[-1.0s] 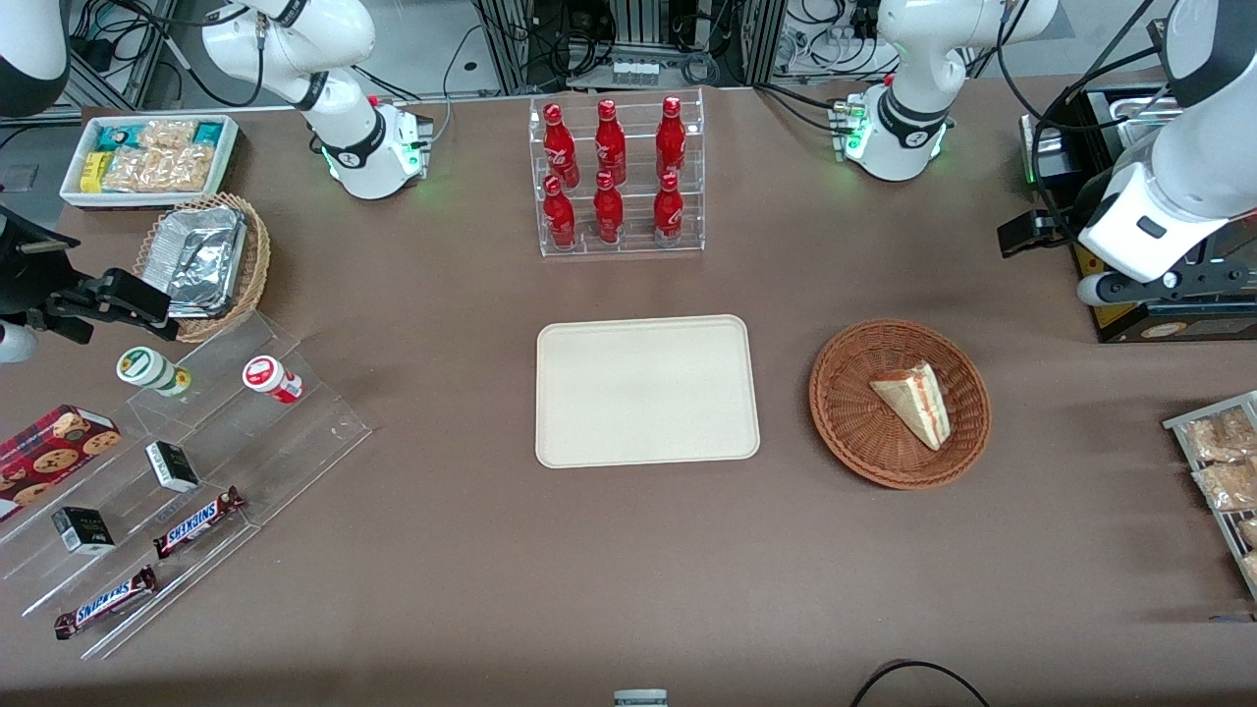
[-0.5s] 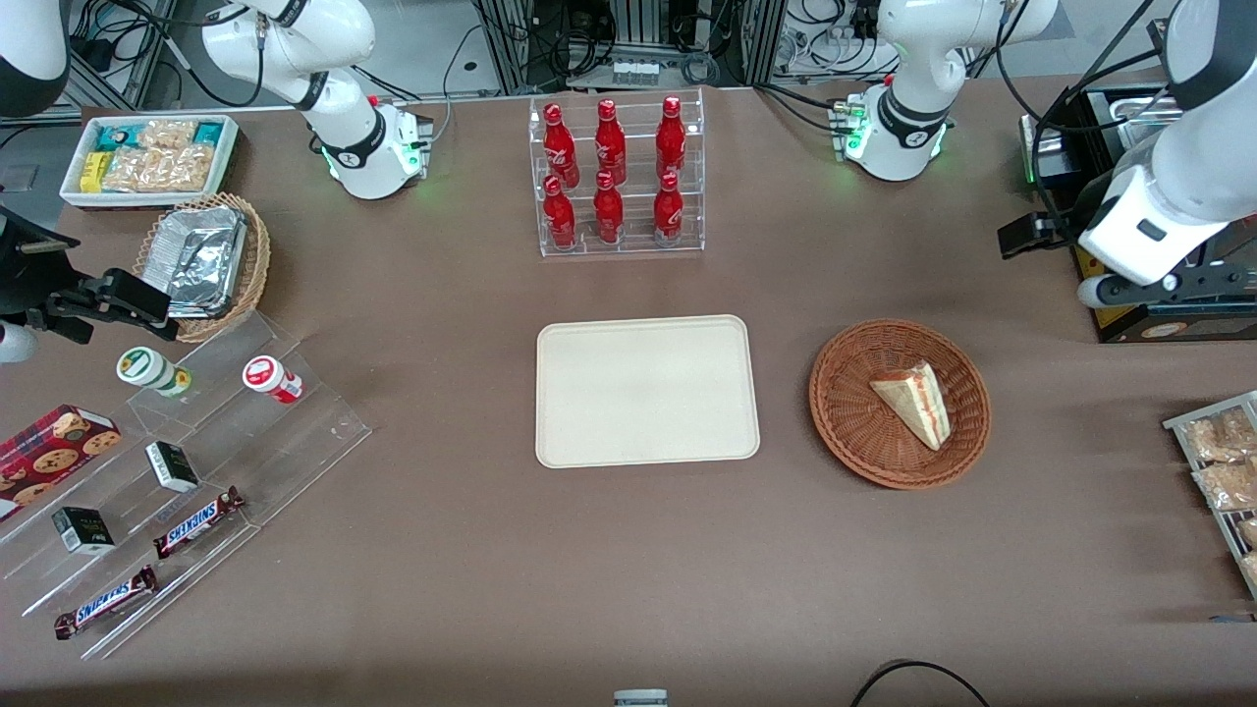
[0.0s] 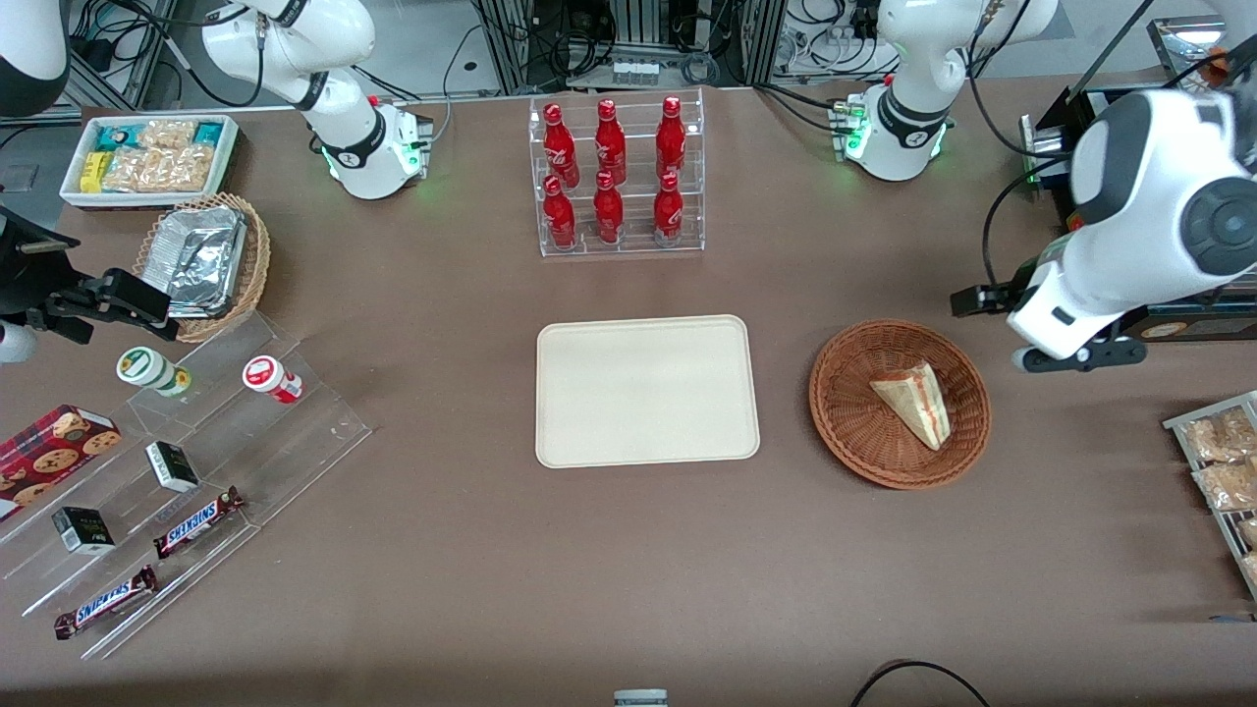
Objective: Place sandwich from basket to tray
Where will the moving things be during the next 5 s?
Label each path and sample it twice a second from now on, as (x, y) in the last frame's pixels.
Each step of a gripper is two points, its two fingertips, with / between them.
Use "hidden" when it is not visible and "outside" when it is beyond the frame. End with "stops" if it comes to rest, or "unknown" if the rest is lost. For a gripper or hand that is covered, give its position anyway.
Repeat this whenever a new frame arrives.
triangular sandwich: (913, 403) (913, 403) (913, 403) (913, 403) (913, 403) (913, 403) (913, 400) (898, 393) (822, 389) (742, 391) (681, 396)
gripper: (966, 307)/(1035, 299) (934, 341)/(995, 335) (925, 354)/(982, 344) (923, 377)/(970, 350) (908, 396)/(939, 355) (901, 397)/(931, 357) (908, 386)/(920, 373) (907, 364)/(913, 360) (824, 349)/(831, 346) (722, 354)/(728, 352) (669, 363)/(675, 362)

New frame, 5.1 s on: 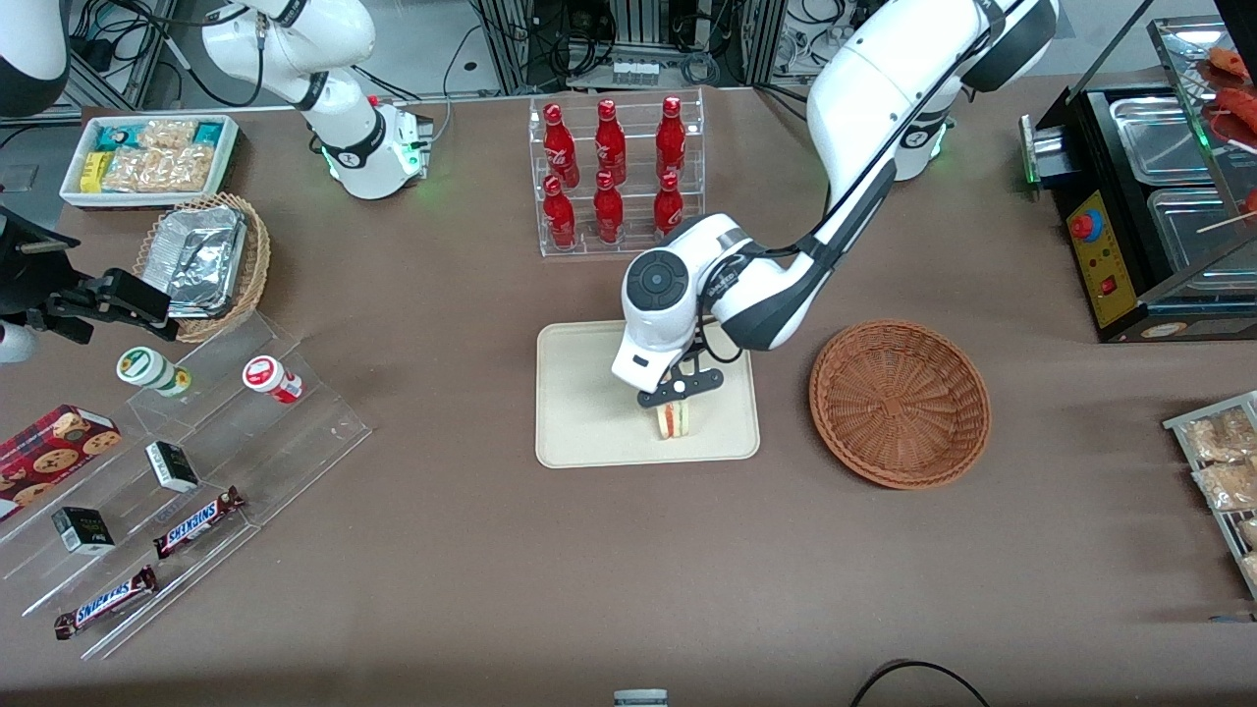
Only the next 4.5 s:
triangular sandwich: (672, 397) (661, 402) (649, 396) stops
gripper: (668, 367)/(674, 365) (656, 373)/(663, 370) (643, 363)/(650, 361) (630, 367)/(660, 357) (635, 357)/(691, 341) (716, 366)/(774, 344) (812, 376)/(877, 357) (892, 336)/(964, 325) (968, 287)/(1044, 286) (1040, 255)/(1120, 258)

